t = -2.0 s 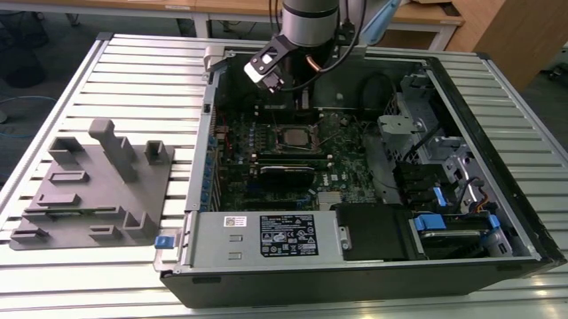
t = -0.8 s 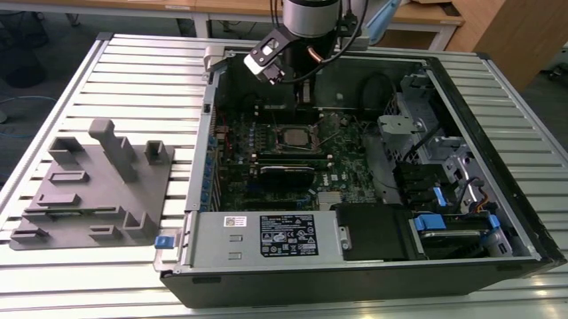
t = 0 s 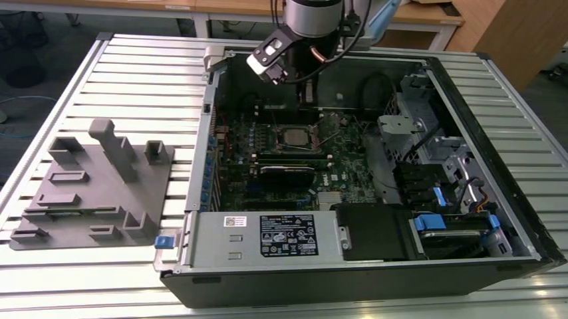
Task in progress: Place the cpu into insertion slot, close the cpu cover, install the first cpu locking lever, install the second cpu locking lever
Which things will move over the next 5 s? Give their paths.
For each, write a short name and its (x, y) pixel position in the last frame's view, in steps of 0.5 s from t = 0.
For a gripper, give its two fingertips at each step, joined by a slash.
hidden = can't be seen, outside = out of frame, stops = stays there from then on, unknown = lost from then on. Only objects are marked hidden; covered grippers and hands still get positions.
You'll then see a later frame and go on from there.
gripper: (304, 122)/(304, 122) (308, 122)/(308, 122) (313, 122)/(313, 122) (319, 122)/(319, 122) (324, 122)/(324, 122) (329, 122)/(329, 122) (333, 122)/(333, 122) (337, 122)/(337, 122) (343, 122)/(343, 122) (347, 122)/(347, 122) (347, 124)/(347, 124)

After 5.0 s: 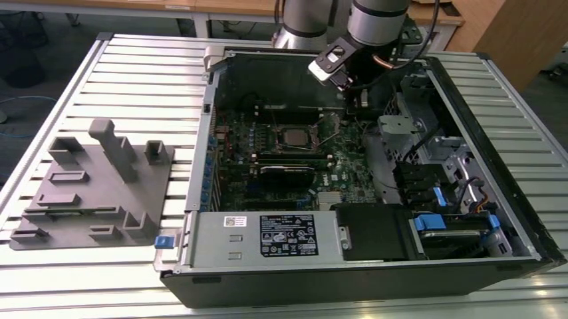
metal cpu cover: (328, 128) (328, 128) (327, 128) (327, 128) (325, 128) (320, 128) (314, 127) (308, 129) (302, 134) (296, 138) (296, 138)
gripper: (347, 124)/(347, 124) (347, 126)/(347, 126) (347, 128)/(347, 128) (347, 128)/(347, 128) (342, 128)/(342, 128) (333, 128)/(333, 128) (325, 129)/(325, 128) (318, 129)/(318, 129) (317, 129)/(317, 129) (316, 129)/(316, 129) (311, 130)/(311, 130)

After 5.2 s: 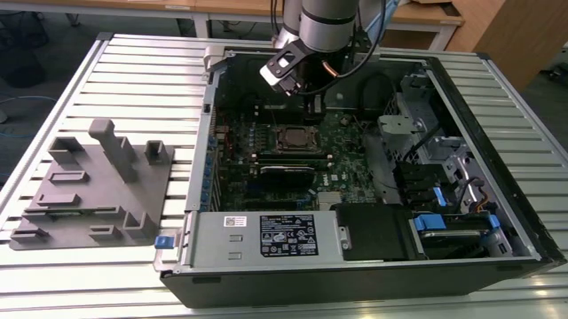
gripper: (309, 130)/(309, 130) (309, 130)/(309, 130) (305, 132)/(305, 132) (299, 135)/(299, 135) stops

